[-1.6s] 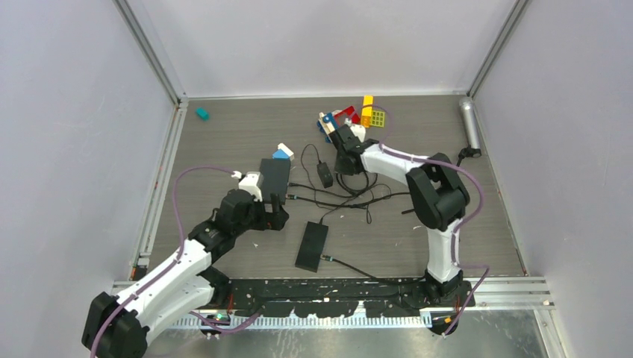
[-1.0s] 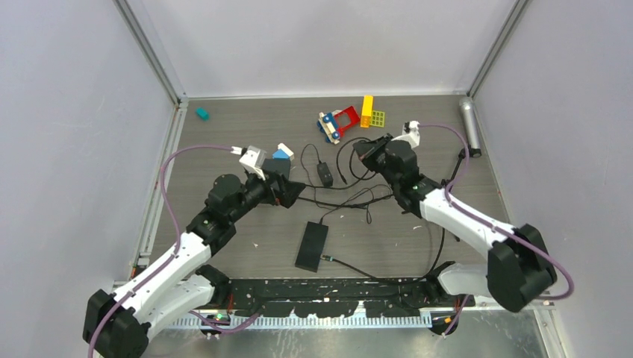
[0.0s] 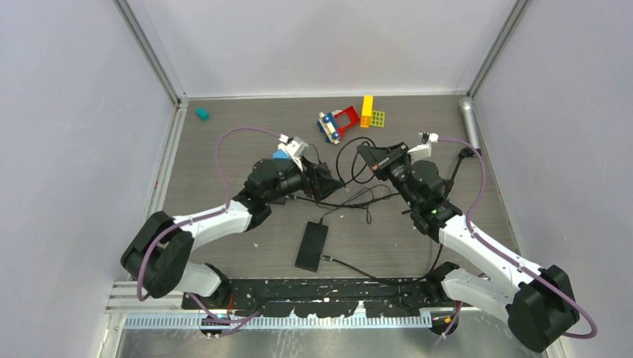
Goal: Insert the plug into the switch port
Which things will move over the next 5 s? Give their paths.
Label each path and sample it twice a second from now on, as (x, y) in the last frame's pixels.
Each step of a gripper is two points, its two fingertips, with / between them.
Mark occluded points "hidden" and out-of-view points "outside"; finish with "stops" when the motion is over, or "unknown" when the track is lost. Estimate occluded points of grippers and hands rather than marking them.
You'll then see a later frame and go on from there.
black cable with plug: (354, 165) (350, 172) (346, 178) (339, 199) (341, 209) (342, 210) (344, 211) (344, 209) (345, 205) (343, 206) (339, 211)
robot's left gripper: (330, 171)/(342, 182) (345, 170)/(346, 170) (329, 183)/(330, 184) (311, 214)/(312, 214) (312, 239)/(313, 240) (313, 249)/(314, 250) (311, 252)/(311, 253) (311, 251)/(314, 256) (272, 218)/(289, 242) (268, 215)/(284, 238) (269, 217)/(278, 244)
robot's right gripper: (360, 148)/(360, 148) (361, 151)/(361, 151) (379, 167)/(390, 167) (357, 207)/(362, 186) (336, 248)/(329, 224) (329, 250)/(324, 231) (335, 246)/(332, 223) (325, 232)/(325, 232) (333, 214)/(333, 213) (331, 207)/(331, 206) (334, 218)/(335, 217)

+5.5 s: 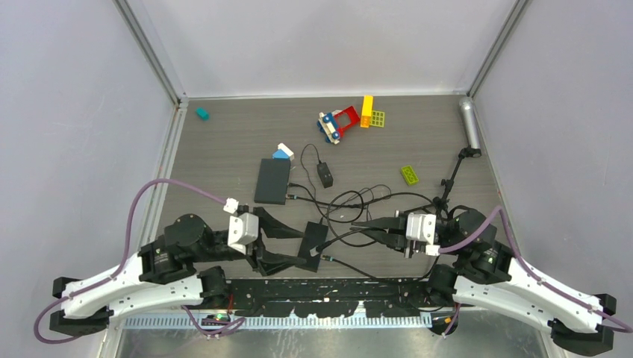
black cable with plug: (348, 218) (348, 217) (348, 215) (348, 213) (348, 212) (350, 216) (351, 227) (350, 238) stops
robot's left gripper: (307, 236)/(308, 259) (317, 238)/(318, 256) (319, 241)/(319, 243) (313, 235)/(315, 235) (312, 232)/(313, 232) (299, 225)/(313, 232) (291, 201)/(306, 236) (316, 218)/(315, 260) (319, 239)/(315, 261) (327, 244)/(323, 257) (326, 244)/(326, 248)
robot's right gripper: (349, 226)/(349, 224) (344, 226)/(344, 224) (343, 235)/(346, 211) (329, 223)/(330, 199) (315, 222)/(314, 207) (318, 218)/(318, 218) (327, 217)/(327, 216) (334, 240)/(334, 240) (332, 244)/(332, 244) (332, 247)/(332, 247) (335, 253)/(332, 241)

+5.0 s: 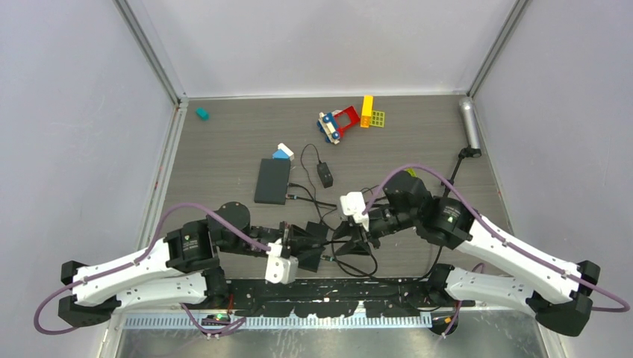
black cable with plug: (352, 237) (353, 235) (354, 232) (358, 222) (364, 202) (370, 202) (369, 213) (371, 218) (375, 216) (373, 218) (371, 226)
robot's left gripper: (326, 243)/(326, 248) (322, 235)/(322, 239) (319, 231)/(320, 235) (296, 210)/(310, 227) (280, 214)/(296, 223) (283, 219)/(301, 230) (308, 228)/(326, 245) (338, 227)/(354, 244) (368, 219)/(383, 232) (381, 199)/(395, 209) (374, 198)/(386, 208)
robot's right gripper: (336, 253)/(332, 239) (324, 236)/(324, 224) (322, 231)/(322, 230) (352, 198)/(352, 198) (418, 160)/(418, 160) (421, 151)/(421, 151) (369, 190)/(369, 190) (362, 201)/(362, 201) (357, 225)/(357, 225) (347, 243)/(347, 243) (340, 251)/(340, 251)

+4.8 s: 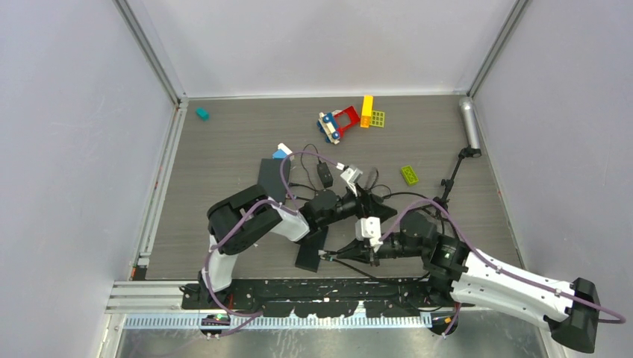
robot's left gripper: (383, 197)/(396, 208) (362, 200)/(375, 208) (321, 174)/(342, 182) (293, 213)/(316, 220) (294, 229)/(318, 238) (296, 240)/(320, 253) (302, 238)/(324, 249) (288, 234)/(313, 248) (288, 227)/(314, 236) (295, 230)/(320, 237) (296, 230)/(319, 237)
robot's right gripper: (337, 254)/(337, 254) (343, 250)/(343, 250) (344, 249)/(344, 249) (347, 245)/(347, 245) (341, 249)/(342, 249) (346, 241)/(346, 241) (346, 243)/(346, 243) (345, 247)/(345, 247) (341, 250)/(341, 250) stops

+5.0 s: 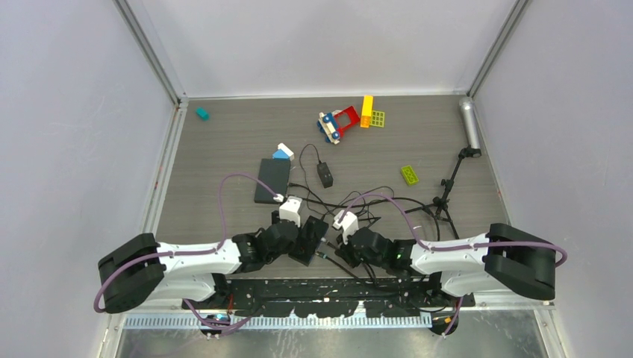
robot's left gripper: (296, 231)/(318, 237) (293, 233)/(315, 239) (296, 234)/(316, 239) (302, 231)/(320, 236) (301, 231)/(319, 238) (301, 231)/(318, 240) (303, 230)/(319, 238) (304, 228)/(319, 237) (307, 225)/(323, 234) (297, 229)/(319, 241) (267, 212)/(295, 221)
robot's right gripper: (338, 251)/(338, 251) (338, 251)/(339, 251) (336, 250)/(336, 250) (336, 250)/(336, 250) (336, 252)/(336, 252) (337, 250)/(337, 250) (336, 246)/(336, 246) (336, 244)/(336, 244) (337, 240)/(337, 240) (332, 239)/(332, 239) (316, 237)/(322, 228)

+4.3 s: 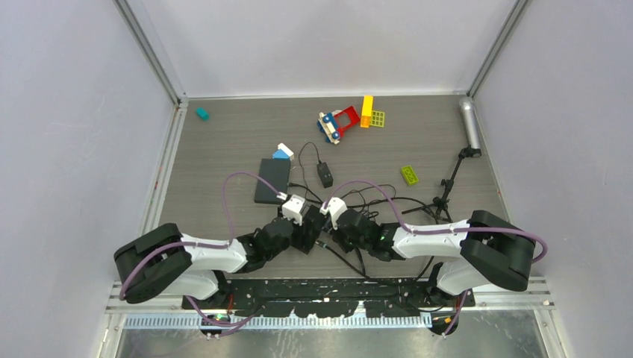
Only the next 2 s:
robot's left gripper: (303, 224)/(319, 232) (286, 210)/(312, 220) (250, 221)/(277, 226) (242, 223)/(272, 227) (236, 222)/(265, 224)
robot's right gripper: (334, 238)/(334, 238) (326, 242)/(327, 241) (319, 207)/(336, 196) (376, 189)/(400, 189) (418, 190)/(442, 194)

